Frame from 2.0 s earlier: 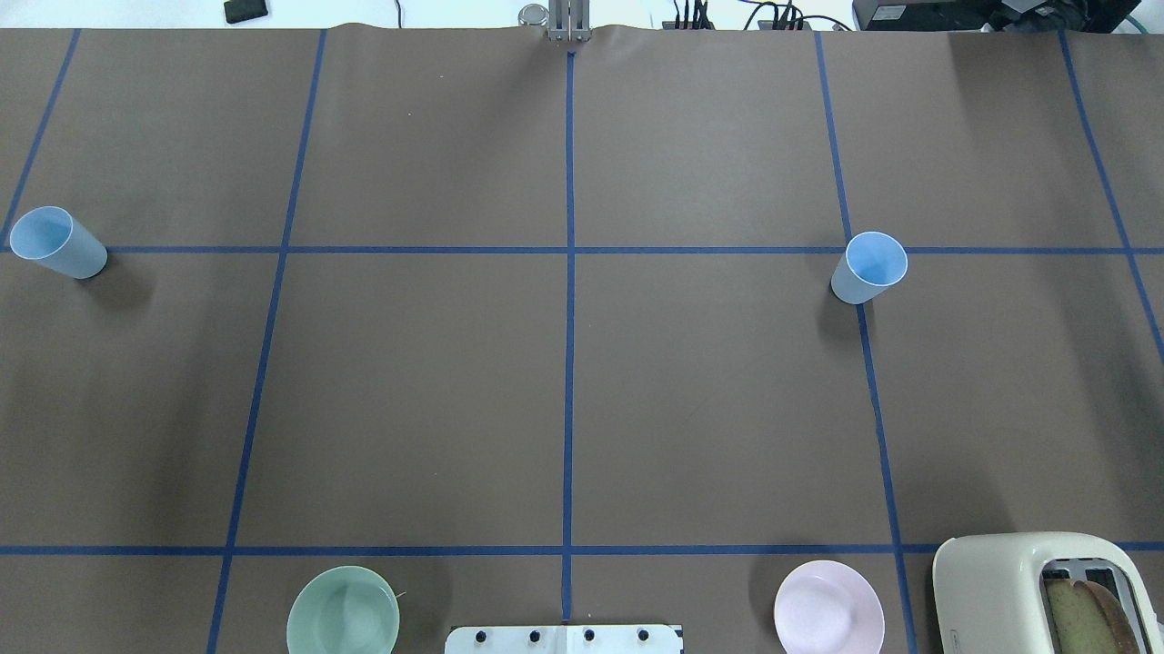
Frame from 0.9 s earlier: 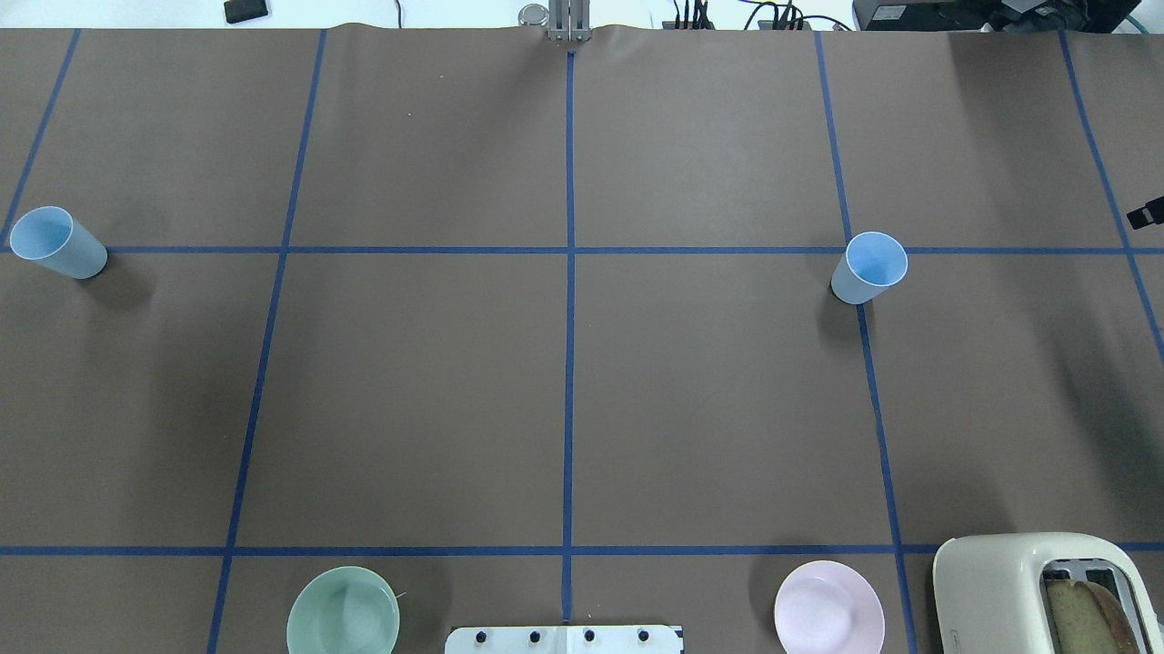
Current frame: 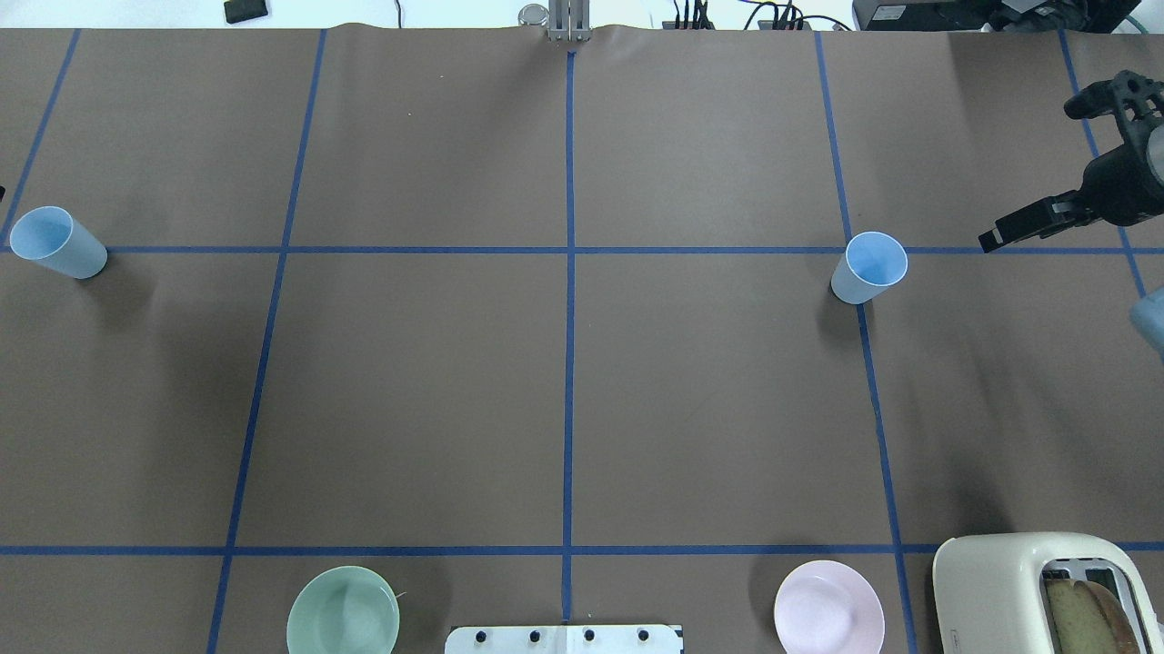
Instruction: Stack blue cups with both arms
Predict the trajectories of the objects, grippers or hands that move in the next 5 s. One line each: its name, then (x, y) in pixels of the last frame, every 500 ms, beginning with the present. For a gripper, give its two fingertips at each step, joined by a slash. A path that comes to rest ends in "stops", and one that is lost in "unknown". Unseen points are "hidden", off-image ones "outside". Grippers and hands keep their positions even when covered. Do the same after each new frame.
light blue cup: (58, 242) (58, 242) (58, 242) (58, 242) (64, 242) (101, 224) (161, 194) (267, 214) (374, 237) (432, 251) (485, 275)
light blue cup: (869, 267) (869, 267) (869, 267) (869, 267) (869, 267) (869, 267) (869, 267) (869, 267) (869, 267) (869, 266) (862, 240)
robot's left gripper: outside outside/(26, 210) outside/(33, 228) (3, 239)/(37, 239) (27, 241)/(29, 241) (64, 227)/(66, 227) (122, 194)/(124, 194) (236, 220)/(238, 219) (356, 254)/(358, 253) (418, 267)/(420, 266) (448, 280)/(450, 279)
robot's right gripper: (982, 244)/(1035, 230) (931, 248)/(986, 237) (911, 254)/(966, 241) (895, 265)/(948, 252) (886, 280)/(935, 266) (887, 276)/(932, 263) (874, 254)/(917, 242) (875, 256)/(913, 245) (873, 265)/(893, 259) (885, 262)/(888, 261) (886, 239)/(889, 239)

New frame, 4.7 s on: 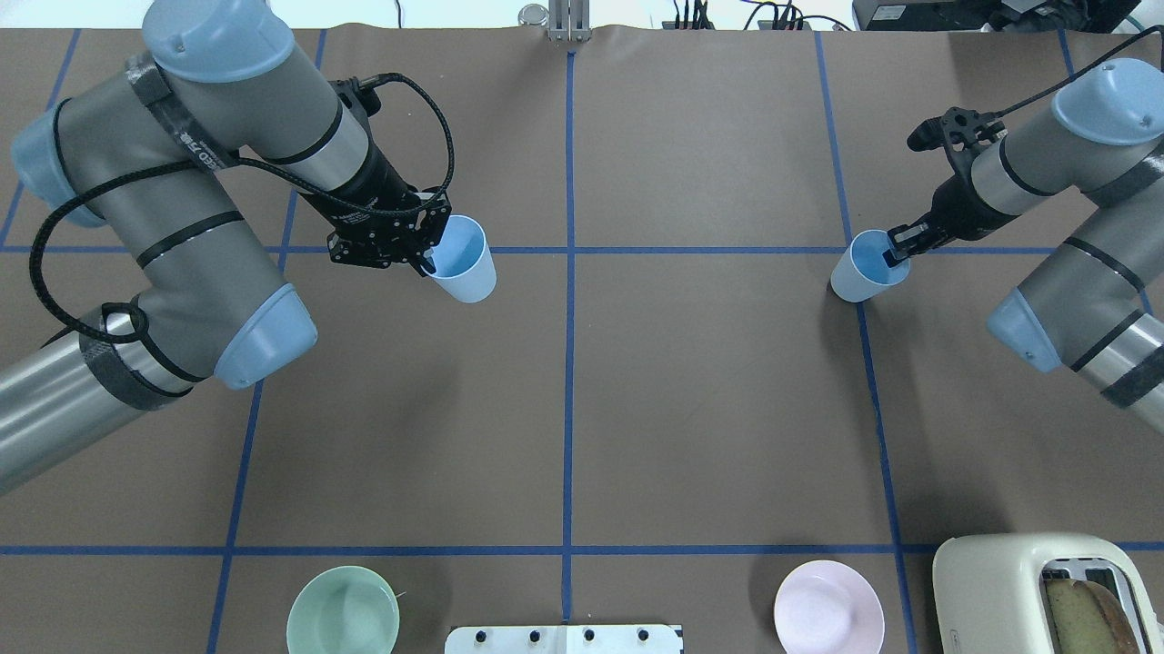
light blue cup: (460, 258) (507, 290) (540, 303) (571, 314) stops
light blue cup: (869, 265) (856, 217) (799, 195) (739, 177) (675, 204) (617, 240) (592, 269) (572, 294) (571, 306) stops
robot's left gripper: (428, 268)/(430, 267) (472, 297)/(474, 296) (530, 315)/(532, 314) (542, 321)/(544, 320) (544, 320)/(556, 316) (490, 298)/(554, 278) (417, 271)/(488, 257) (405, 263)/(476, 250) (404, 262)/(475, 249) (396, 254)/(467, 241) (294, 208)/(366, 202)
robot's right gripper: (888, 259)/(890, 258) (877, 212)/(879, 212) (842, 174)/(844, 173) (765, 176)/(767, 176) (702, 202)/(705, 202) (646, 240)/(649, 240) (609, 272)/(612, 271) (602, 288)/(605, 288) (600, 297)/(603, 297) (597, 268)/(640, 264) (720, 164)/(791, 150)

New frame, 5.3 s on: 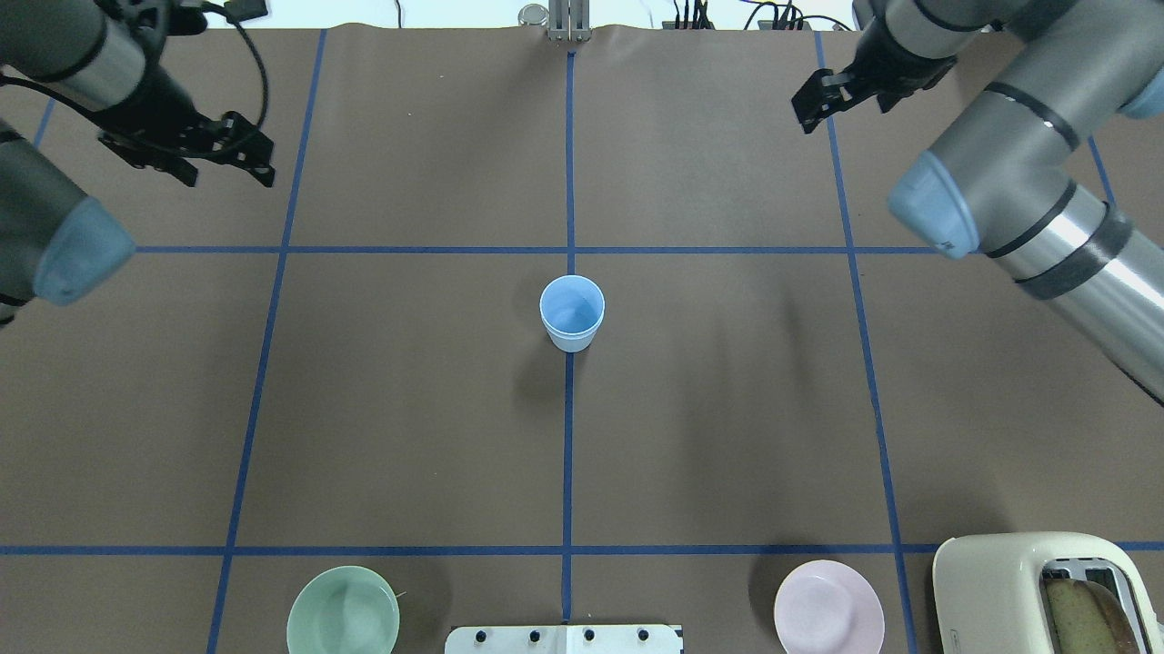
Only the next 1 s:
robot's left gripper: (201, 180)/(272, 181) (6, 162)/(76, 177) outside
robot's right gripper: (806, 129)/(877, 110) (1007, 134)/(1084, 122) outside

